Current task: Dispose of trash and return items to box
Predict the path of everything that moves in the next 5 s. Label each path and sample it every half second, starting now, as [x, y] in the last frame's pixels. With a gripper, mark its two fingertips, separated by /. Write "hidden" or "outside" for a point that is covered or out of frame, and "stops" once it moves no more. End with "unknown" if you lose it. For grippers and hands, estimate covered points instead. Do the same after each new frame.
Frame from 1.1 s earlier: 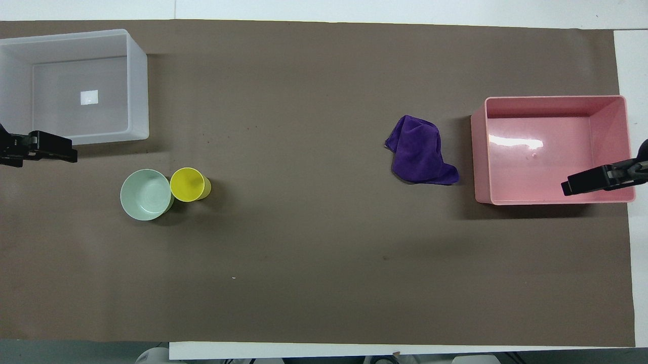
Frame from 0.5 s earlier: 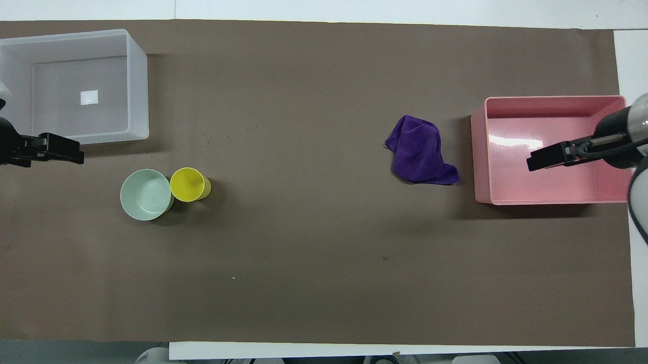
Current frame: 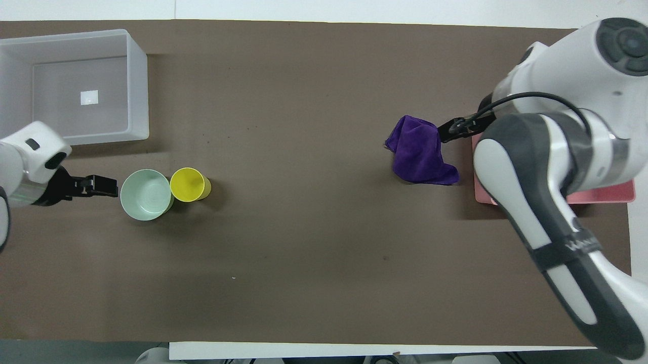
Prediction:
mint green bowl: [147, 194] [149, 197] [136, 194] [87, 145] [83, 92] [97, 85] stops
yellow cup: [190, 185] [190, 185] [190, 185] [190, 185] [190, 185] [190, 185] [190, 185] [190, 185] [190, 185] [166, 156] [92, 99]
purple cloth: [420, 152] [420, 152] [420, 151] [435, 147] [508, 142] [545, 148] [533, 158] stops
robot's left gripper: [111, 190]/[68, 193] [141, 206]/[116, 210] [126, 203]/[125, 203] [48, 156]/[46, 156] [60, 86]/[59, 86] [77, 90]/[65, 94] [89, 113]/[44, 124] [172, 188]/[134, 196] [190, 193]/[164, 200] [166, 157]/[165, 158] [53, 104]/[52, 105]
robot's right gripper: [486, 128]/[446, 138] [438, 135]/[405, 143] [422, 147]/[416, 148] [435, 137]/[433, 138] [517, 129]/[515, 129] [578, 150]/[576, 150] [553, 156]/[547, 156] [574, 149]/[540, 151] [604, 152]/[560, 156] [635, 172]/[585, 177] [629, 174]/[576, 178]

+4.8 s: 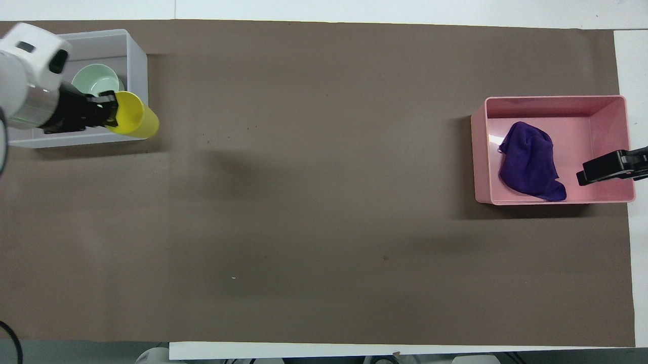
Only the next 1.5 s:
yellow cup: [132, 115] [62, 85] [91, 90] [92, 93]
robot's left gripper: [111, 121]/[110, 122] [35, 89]/[34, 89] [76, 98]/[75, 98] [58, 87]/[26, 98]

